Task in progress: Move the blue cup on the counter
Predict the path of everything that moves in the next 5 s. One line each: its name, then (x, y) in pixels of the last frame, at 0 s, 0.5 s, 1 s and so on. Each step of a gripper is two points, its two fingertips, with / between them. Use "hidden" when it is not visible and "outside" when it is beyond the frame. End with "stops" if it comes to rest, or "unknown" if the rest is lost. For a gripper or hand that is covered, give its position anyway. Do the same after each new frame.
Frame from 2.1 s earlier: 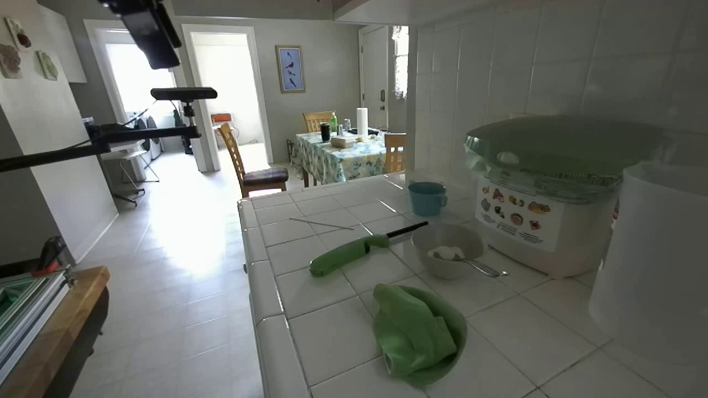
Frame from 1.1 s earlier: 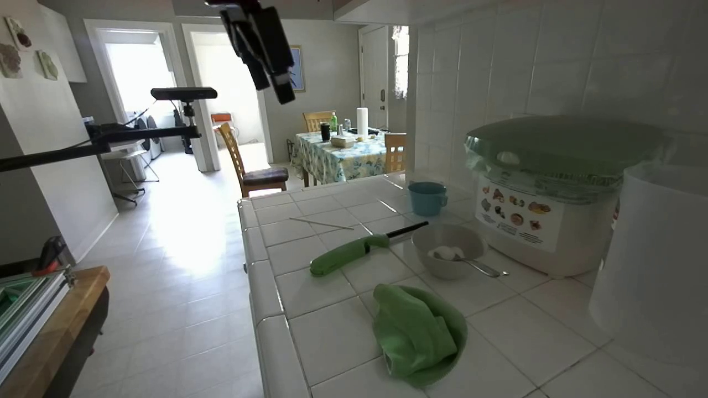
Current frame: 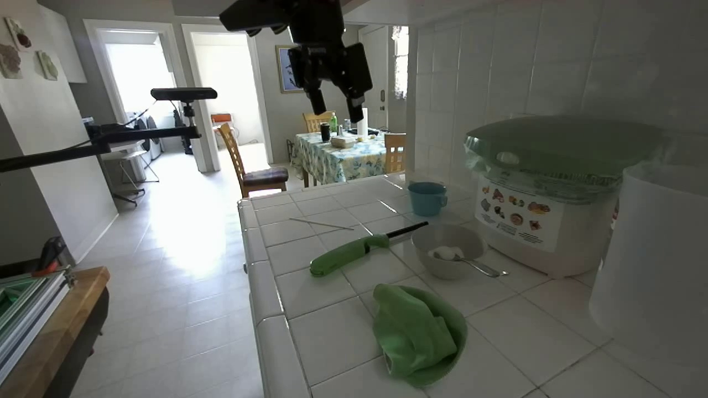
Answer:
gripper: (358, 121)/(323, 115) (373, 132)/(340, 125) (386, 143)/(363, 130) (386, 143)/(367, 125) (388, 179)/(377, 157) (385, 184)/(384, 161) (399, 197)/(403, 173) (402, 200)/(407, 176) (403, 209)/(411, 185) (408, 201)/(418, 178) (413, 212)/(422, 190)

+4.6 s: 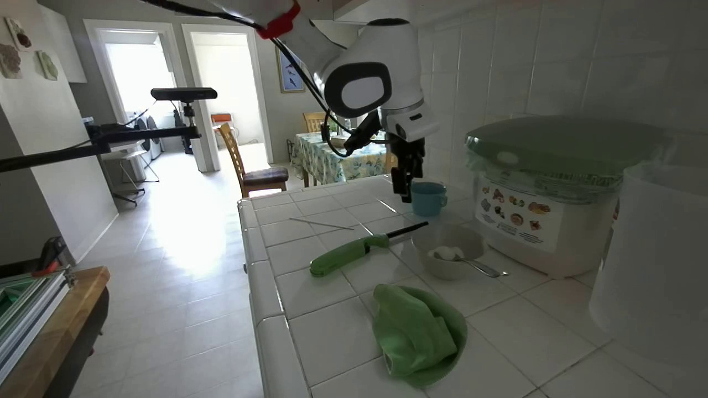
blue two-handled cup: (427, 199) (427, 199) (427, 199) (427, 199) (420, 192) (399, 187) (368, 192) (339, 187) (327, 188) (324, 193) (323, 198)
gripper: (408, 202)/(418, 180) (414, 212)/(423, 190) (416, 212)/(423, 194) (422, 208)/(423, 203) (418, 197)/(418, 196) (400, 192)/(400, 191) (372, 200)/(372, 199) (344, 193)/(344, 192) (338, 192)/(337, 191) (330, 200)/(329, 199) (338, 202)/(336, 201)

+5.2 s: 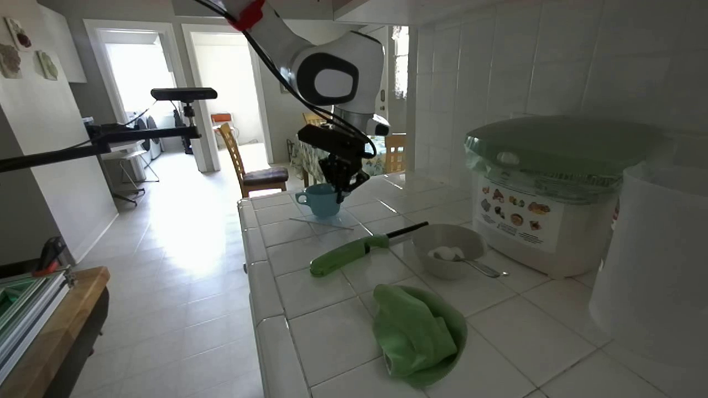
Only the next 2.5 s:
gripper: (340, 203)/(338, 203) (341, 205)/(339, 204) (345, 195)/(325, 186) (349, 165)/(322, 153) (343, 134)/(323, 127) (340, 91)/(321, 107)

